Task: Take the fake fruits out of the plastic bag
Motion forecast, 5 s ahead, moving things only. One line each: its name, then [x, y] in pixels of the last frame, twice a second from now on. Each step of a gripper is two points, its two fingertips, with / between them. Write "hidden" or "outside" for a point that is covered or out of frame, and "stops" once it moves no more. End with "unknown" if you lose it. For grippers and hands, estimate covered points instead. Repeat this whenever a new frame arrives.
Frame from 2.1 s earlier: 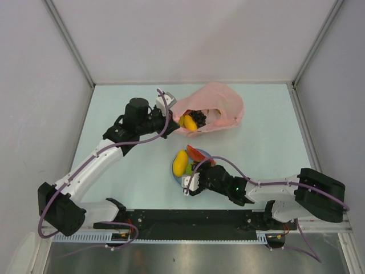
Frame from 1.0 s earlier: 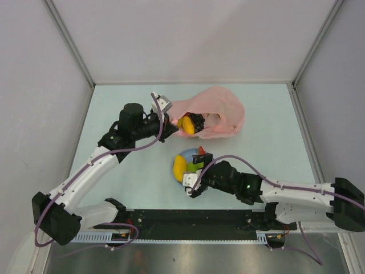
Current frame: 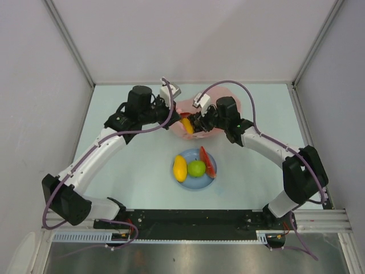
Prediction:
pink plastic bag: [205, 113] [206, 112] [209, 113] [209, 114] [208, 114] [210, 120] [214, 124] [215, 124] [215, 123] [215, 124] [213, 125]
green pear: hidden hidden [222, 111] hidden [222, 110] [216, 117] [205, 121] [193, 147] hidden [196, 179] [196, 179]
red-orange mango: [186, 116] [190, 107] hidden hidden hidden hidden hidden hidden hidden hidden hidden
yellow oblong fruit: [187, 126] [189, 125] hidden hidden hidden [193, 130] [193, 130] [192, 127] [193, 129] stops
dark grape bunch: [196, 122] [196, 121] [199, 123] [201, 124] [200, 127] [203, 128] [205, 131] hidden [204, 129] stops
robot's left gripper: [181, 117]/[181, 117] [186, 114]/[186, 114] [199, 122]/[199, 122] [200, 122]/[200, 122] [199, 121]/[199, 121] [191, 115]/[191, 115] [190, 117]/[190, 117] [185, 118]/[185, 118] [180, 129]/[180, 129] stops
robot's right gripper: [195, 122]/[199, 117] [201, 105]/[210, 100] [217, 104]/[231, 95] [220, 111]/[233, 101] [217, 111]/[227, 103] [211, 118]/[219, 109] [203, 101]/[212, 93] [197, 178]/[196, 161] [199, 193]/[194, 177] [196, 193]/[188, 174] [194, 161]/[197, 139]

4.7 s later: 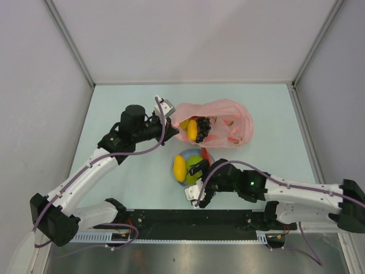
pink plastic bag: [214, 123] [211, 127] [209, 131] [208, 127] [204, 120] [202, 118] [205, 119] [208, 120] [207, 119] stops
dark grape bunch: [203, 130] [202, 132] [201, 135] [200, 132] [199, 125] [199, 121] [200, 121] [201, 120] [201, 121] [199, 120] hidden
robot's left gripper: [179, 131]/[179, 131] [178, 130]/[178, 130] [178, 128]/[178, 128] [176, 120]/[176, 120] [178, 119]/[178, 119] [180, 117]/[180, 117] [183, 112]/[183, 112] [185, 111]/[185, 111] [189, 112]/[189, 112] stops
robot's right gripper: [195, 188]/[189, 168] [203, 123]/[208, 114] [196, 132]/[197, 128] [191, 125]/[195, 112] [185, 110]/[189, 96] [193, 115]/[195, 106] [195, 102]/[196, 99] [198, 104]/[200, 102] [208, 107]/[211, 101] [205, 103]/[209, 91] [206, 112]/[209, 100]

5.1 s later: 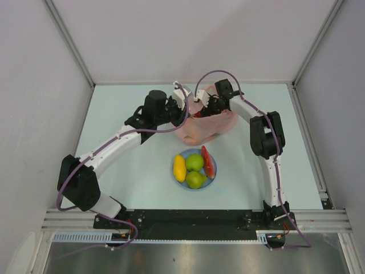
pink plastic bag: [206, 118] [206, 116] [206, 115] [205, 112] stops
red-orange mango: [200, 113] [200, 112] [202, 101] [203, 127] [192, 140] [190, 143] [190, 144] [191, 146] stops
robot's left gripper: [190, 115]/[190, 115] [191, 115]/[191, 115] [191, 110]/[191, 110] [186, 103]/[186, 103] [177, 101]/[177, 101] [175, 106]/[175, 106] [173, 105]/[173, 105] stops
robot's right gripper: [206, 121]/[209, 110] [204, 117]/[206, 111] [207, 111]/[210, 104] [210, 136]/[210, 128] [203, 146]/[199, 139] [197, 139]/[191, 133] [200, 141]/[194, 136] [199, 142]/[193, 137] [201, 144]/[195, 139] stops

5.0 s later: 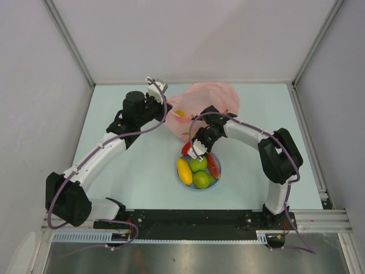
red-orange mango: [191, 147] [193, 148] [194, 149] [194, 150] [195, 149] [195, 150] [197, 152] stops
robot's left gripper: [171, 106]/[171, 106] [171, 106]/[171, 106] [172, 106]/[172, 106] [174, 108]/[174, 108] [176, 96]/[176, 96] [175, 97]/[175, 97] [174, 98]/[174, 98] [172, 99]/[172, 99] [171, 100]/[171, 100] [171, 105]/[171, 105] [174, 89]/[174, 89]
robot's right gripper: [200, 146]/[194, 140] [202, 148]/[196, 143] [205, 148]/[196, 139] [201, 145]/[193, 134] [182, 129]/[182, 129] [187, 139]/[187, 139] [192, 146]/[192, 146] [188, 143]/[188, 143] [183, 123]/[188, 104] [203, 93]/[204, 92] [217, 99]/[217, 99]

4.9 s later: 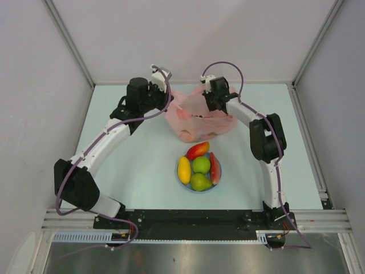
yellow oblong fruit: hidden hidden [192, 124] [192, 125] [191, 127] [192, 127] [190, 122] [194, 137] [195, 153] [195, 159] [193, 162]
dark grape bunch: [197, 118] [201, 119] [203, 120] hidden hidden hidden [201, 125] hidden [201, 116] stops
robot's left gripper: [173, 97]/[173, 97] [177, 79]/[177, 79] [174, 120]/[174, 120] [168, 123]/[168, 123] [167, 133]/[167, 133] [167, 132]/[167, 132] [172, 122]/[172, 122] [178, 122]/[178, 122] [170, 120]/[170, 120] [156, 114]/[156, 114] [156, 112]/[156, 112]
robot's right gripper: [211, 105]/[211, 105] [235, 75]/[235, 75] [220, 114]/[220, 114] [194, 127]/[199, 123] [185, 124]/[194, 118] [189, 126]/[195, 121] [186, 117]/[192, 110] [193, 140]/[198, 133] [189, 158]/[197, 153] [191, 159]/[200, 156] [189, 163]/[197, 160]

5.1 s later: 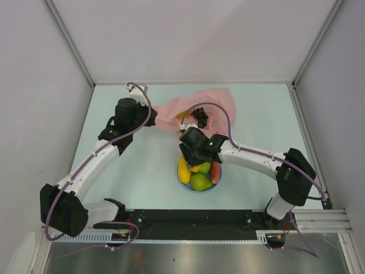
pink plastic bag: [197, 112] [197, 112] [197, 112] [197, 113] [197, 113] [198, 112] [191, 107] [192, 114] [194, 119] [196, 118] [200, 113]
yellow starfruit: [183, 115] [183, 114] [183, 114] [183, 114] [183, 114] [183, 113] [185, 107] [184, 108] [183, 109] [181, 107] [182, 110]
robot's left gripper: [156, 112]/[156, 112] [155, 112]/[155, 112] [155, 112]/[155, 112] [156, 112]/[156, 112] [156, 113]/[156, 113] [158, 109]/[158, 109] [158, 90]/[158, 90] [152, 87]/[152, 87] [153, 112]/[153, 112] [163, 111]/[163, 111] [183, 136]/[183, 136]
robot's right gripper: [188, 164]/[197, 160] [186, 166]/[197, 161] [186, 166]/[196, 161] [186, 166]/[195, 162] [189, 166]/[196, 163] [186, 167]/[201, 160] [194, 127]/[211, 120] [206, 112]/[223, 105] [197, 111]/[200, 109] [183, 110]/[191, 110] [176, 104]/[187, 106]

